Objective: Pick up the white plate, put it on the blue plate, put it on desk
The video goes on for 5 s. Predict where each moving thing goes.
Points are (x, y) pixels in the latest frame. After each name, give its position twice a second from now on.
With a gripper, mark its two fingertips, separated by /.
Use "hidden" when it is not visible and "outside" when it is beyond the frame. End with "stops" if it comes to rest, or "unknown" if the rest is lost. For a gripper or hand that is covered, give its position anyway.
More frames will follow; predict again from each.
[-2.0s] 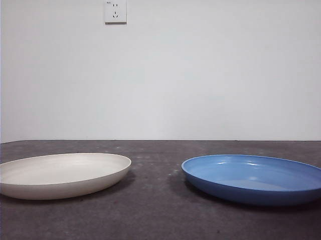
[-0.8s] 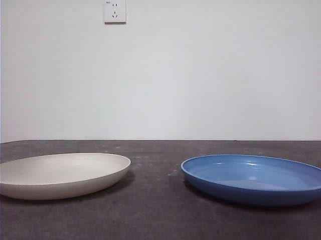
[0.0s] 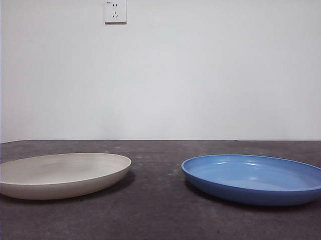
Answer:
white plate: (62, 176) (62, 176) (62, 176) (62, 176) (62, 176) (62, 176) (62, 176) (63, 175) (69, 171) (96, 149) (163, 104)
left gripper: outside (34, 7)/(0, 18) (25, 17)/(0, 29) (29, 5)/(0, 23) (38, 86)/(0, 104) (47, 132)/(0, 150) (47, 142)/(0, 160) (40, 155)/(2, 167) (28, 164)/(10, 167) (44, 145)/(36, 145) (108, 99)/(101, 101)
right gripper: outside outside (304, 0)/(320, 10) (305, 3)/(320, 13) (305, 4)/(320, 14) (305, 4)/(320, 14) (306, 4)/(320, 14) (306, 4)/(320, 14) (308, 5)/(320, 15) (317, 3)/(320, 14) outside

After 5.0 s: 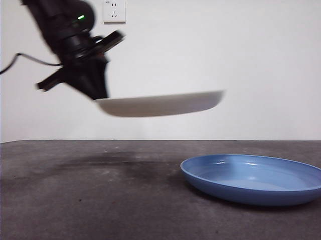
white plate: (160, 104) (227, 123) (252, 154) (258, 165) (253, 170) stops
left gripper: (106, 98)/(98, 101) (166, 117)/(158, 119) (189, 144)/(181, 144) (194, 154)/(187, 152) (222, 108)/(180, 127) (223, 11)/(178, 47) outside outside outside outside outside
right gripper: outside outside outside outside outside outside outside outside outside (276, 85)/(320, 114) (270, 123)/(320, 152)

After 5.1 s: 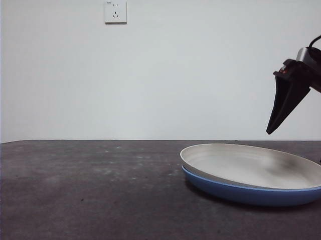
white plate: (253, 170) (253, 170) (250, 169) (233, 151) (195, 133) (166, 141) (164, 164) (165, 168) stops
blue plate: (254, 180) (254, 180) (252, 179) (235, 160) (197, 142) (168, 150) (166, 172) (167, 178) stops
right gripper: (268, 133)/(320, 161) (273, 149)/(320, 176) (283, 165)/(318, 179) (283, 154)/(298, 156) (245, 136)/(260, 138) (219, 146)/(232, 148) (218, 168)/(231, 170) (199, 154)/(236, 178) (206, 70)/(252, 105) (273, 0)/(314, 23) outside

